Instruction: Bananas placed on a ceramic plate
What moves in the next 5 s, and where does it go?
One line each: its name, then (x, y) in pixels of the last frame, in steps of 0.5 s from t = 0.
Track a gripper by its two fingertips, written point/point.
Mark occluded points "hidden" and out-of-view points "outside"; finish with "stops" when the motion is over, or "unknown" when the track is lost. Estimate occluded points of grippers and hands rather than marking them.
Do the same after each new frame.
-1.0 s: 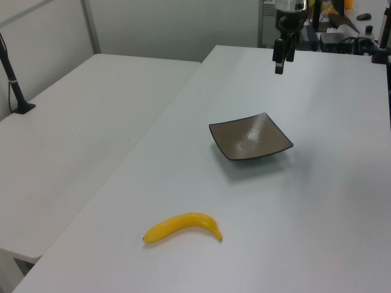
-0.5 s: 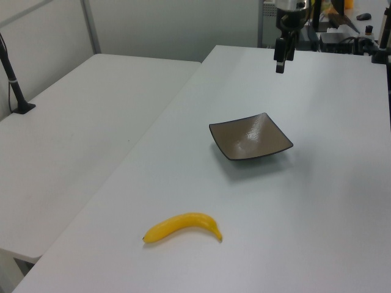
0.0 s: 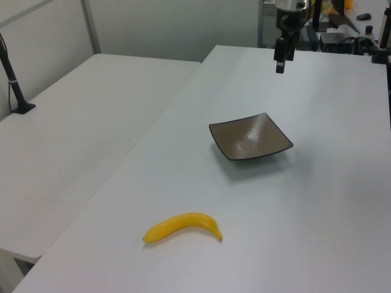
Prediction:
yellow banana: (183, 223) (183, 223) (183, 223) (183, 223) (183, 223) (183, 223) (183, 223) (183, 223) (174, 216) (173, 184) (208, 141)
gripper: (289, 61)/(280, 73) (289, 61)/(280, 73) (283, 62)/(273, 73) (255, 91)/(248, 102) (233, 118)/(227, 130) (206, 149)/(197, 163) (195, 192)/(186, 211) (191, 217)/(185, 233) (185, 215)/(182, 222) (184, 182)/(181, 189) (216, 138)/(215, 145)

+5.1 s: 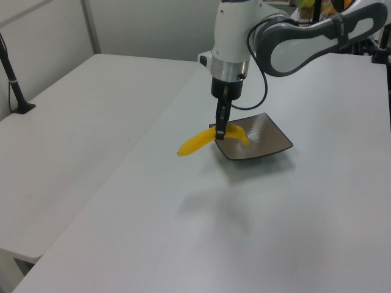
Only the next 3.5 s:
yellow banana: (213, 136) (231, 128) (241, 136) (244, 139) stops
gripper: (220, 134)/(218, 140) (237, 124)/(236, 130) (246, 113)/(244, 127) (247, 93)/(245, 110) (262, 75)/(257, 88) (272, 63)/(266, 73) (286, 60)/(284, 71) (288, 59)/(286, 71)

